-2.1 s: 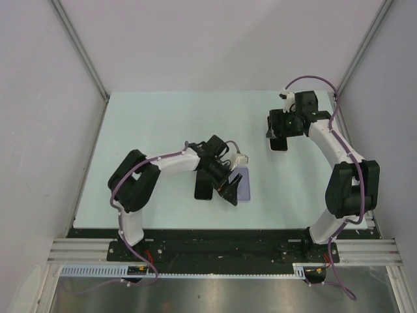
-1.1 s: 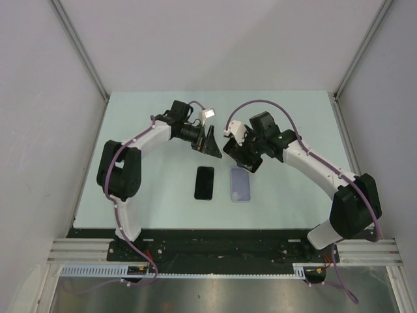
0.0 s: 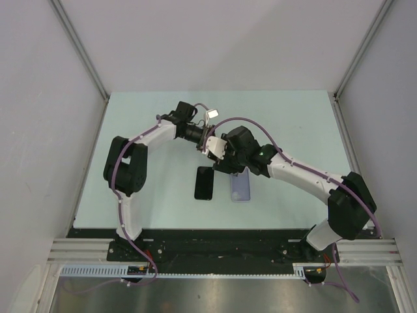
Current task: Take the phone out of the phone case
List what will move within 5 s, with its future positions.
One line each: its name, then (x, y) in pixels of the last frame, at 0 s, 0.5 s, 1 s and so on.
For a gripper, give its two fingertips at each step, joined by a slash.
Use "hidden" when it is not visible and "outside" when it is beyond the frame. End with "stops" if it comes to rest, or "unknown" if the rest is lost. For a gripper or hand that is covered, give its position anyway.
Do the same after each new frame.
black smartphone: (226, 158) (226, 158) (226, 158) (227, 155) (231, 141) (234, 126) (237, 125) (239, 129) (241, 132) stops
pale pink phone case: (226, 158) (226, 158) (226, 158) (227, 155) (231, 141) (234, 126) (237, 125) (239, 129) (241, 132) stops
robot's left gripper: (222, 157)/(224, 157) (223, 157)/(224, 157) (223, 158)/(224, 158) (221, 155)/(222, 155) (223, 147)/(224, 147) (230, 126)/(230, 126) (230, 131)/(231, 132) (234, 133)/(234, 133) (237, 135)/(237, 135) stops
robot's right gripper: (226, 167)/(231, 148) (226, 165)/(231, 146) (226, 165)/(231, 146) (230, 159)/(238, 135) (254, 133)/(269, 118) (264, 114)/(273, 109) (266, 106)/(269, 104) (258, 114)/(259, 112) stops

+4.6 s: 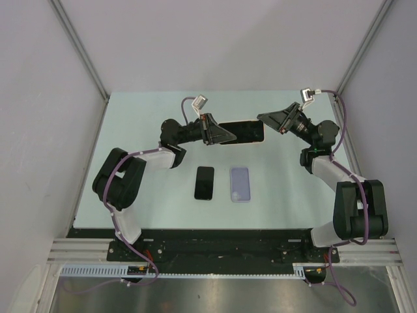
black smartphone: (241, 132) (241, 132) (241, 132) (241, 131) (242, 130) (242, 130) (242, 130) (244, 134) (247, 138) (249, 142) (244, 139)
pale pink phone case: (241, 132) (241, 132) (241, 132) (241, 131) (242, 130) (242, 130) (242, 130) (244, 134) (247, 138) (249, 142) (244, 139)
robot's left gripper: (237, 136)/(236, 136) (237, 136)/(236, 136) (237, 137)/(236, 137) (237, 136)/(237, 136) (237, 136)/(237, 136) (238, 135)/(237, 136) (238, 136)/(238, 136) (239, 136)/(238, 137) (240, 138)/(240, 138) (243, 144)/(242, 144) (238, 144)/(237, 145)
robot's right gripper: (259, 115)/(259, 115) (258, 115)/(258, 115) (257, 116)/(257, 116) (258, 114)/(258, 115) (259, 114)/(259, 114) (259, 113)/(259, 114) (260, 113)/(260, 114) (260, 113)/(260, 114) (263, 114)/(262, 115) (274, 108)/(273, 110) (278, 111)/(281, 109)

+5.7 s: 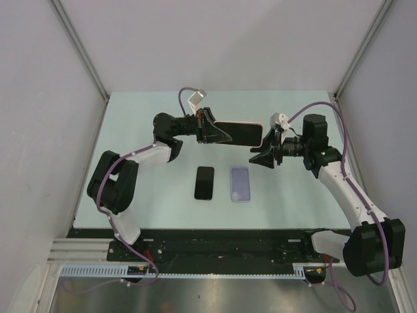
black smartphone: (238, 134) (238, 136) (239, 137) (239, 138) (239, 140) (240, 143) (241, 142) (242, 138) (243, 133) (240, 136) (238, 139)
pale pink phone case: (238, 134) (238, 136) (239, 137) (239, 138) (239, 140) (240, 143) (241, 142) (242, 138) (243, 133) (240, 136) (238, 139)
robot's left gripper: (233, 137)/(232, 137) (234, 139)/(233, 140) (234, 139)/(233, 140) (234, 140)/(234, 141) (234, 141)/(233, 143) (234, 146)/(233, 147) (234, 147)/(234, 148) (236, 143)/(235, 144) (238, 140)/(237, 141) (233, 147)/(233, 148) (231, 148)/(231, 149)
robot's right gripper: (249, 159)/(250, 150) (250, 159)/(250, 150) (255, 152)/(255, 146) (254, 153)/(254, 150) (254, 155)/(254, 151) (254, 160)/(254, 156) (255, 159)/(254, 156) (257, 152)/(257, 150) (262, 144)/(262, 142) (269, 140)/(269, 134) (263, 139)/(265, 133)

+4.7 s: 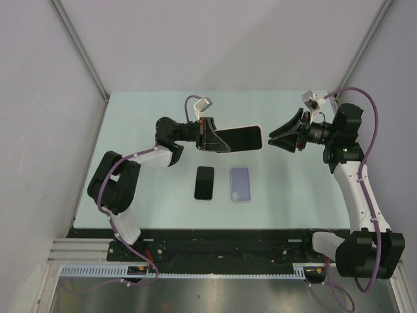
robot's right gripper: (269, 140)/(270, 134) (260, 136)/(262, 130) (262, 132)/(264, 128) (260, 137)/(262, 132) (263, 136)/(265, 131) (262, 135)/(264, 130) (261, 136)/(263, 131) (259, 136)/(261, 131) (255, 135)/(259, 131) (252, 135)/(256, 131) (249, 146)/(250, 142)

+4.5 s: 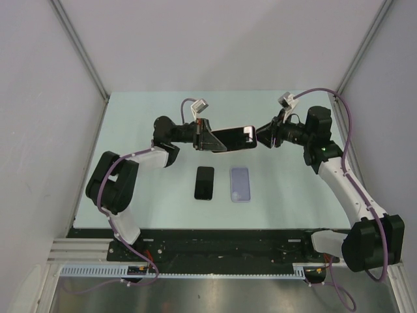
black smartphone: (234, 139) (235, 145) (235, 147) (235, 147) (235, 147) (236, 148) (238, 147) (237, 148) (234, 154) stops
pale pink phone case: (234, 139) (235, 145) (235, 147) (235, 147) (235, 147) (236, 148) (238, 147) (237, 148) (234, 154) stops
robot's left gripper: (228, 148)/(227, 148) (229, 154)/(229, 154) (228, 155)/(228, 156) (229, 155)/(228, 155) (229, 154)/(227, 155) (231, 146)/(226, 152) (221, 115)/(226, 132) (229, 136)/(236, 159) (229, 139)/(233, 164) (235, 142)/(239, 166) (237, 144)/(240, 164)
robot's right gripper: (251, 136)/(256, 131) (248, 147)/(250, 143) (244, 151)/(244, 147) (241, 149)/(241, 149) (241, 149)/(241, 149) (244, 150)/(244, 150) (244, 148)/(245, 147) (244, 150)/(244, 150) (239, 156)/(240, 156) stops

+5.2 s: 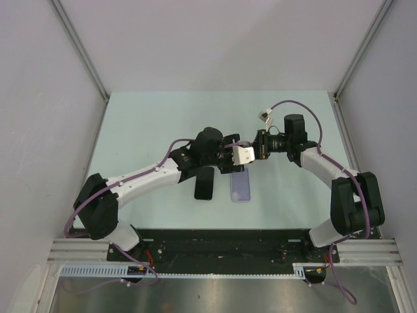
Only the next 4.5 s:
black smartphone: (234, 154) (235, 153) (235, 150) (231, 144) (236, 141) (239, 140) (241, 140) stops
pale pink phone case: (234, 154) (237, 153) (239, 152) (243, 150) (245, 149) stops
robot's left gripper: (238, 145)/(241, 164) (239, 144)/(243, 163) (237, 141)/(243, 157) (228, 134)/(238, 146) (228, 132)/(228, 132) (228, 132)/(234, 138) (230, 132)/(243, 147) (233, 133)/(246, 151) stops
robot's right gripper: (240, 156)/(240, 156) (242, 155)/(242, 155) (244, 153)/(244, 153) (248, 150)/(248, 149) stops

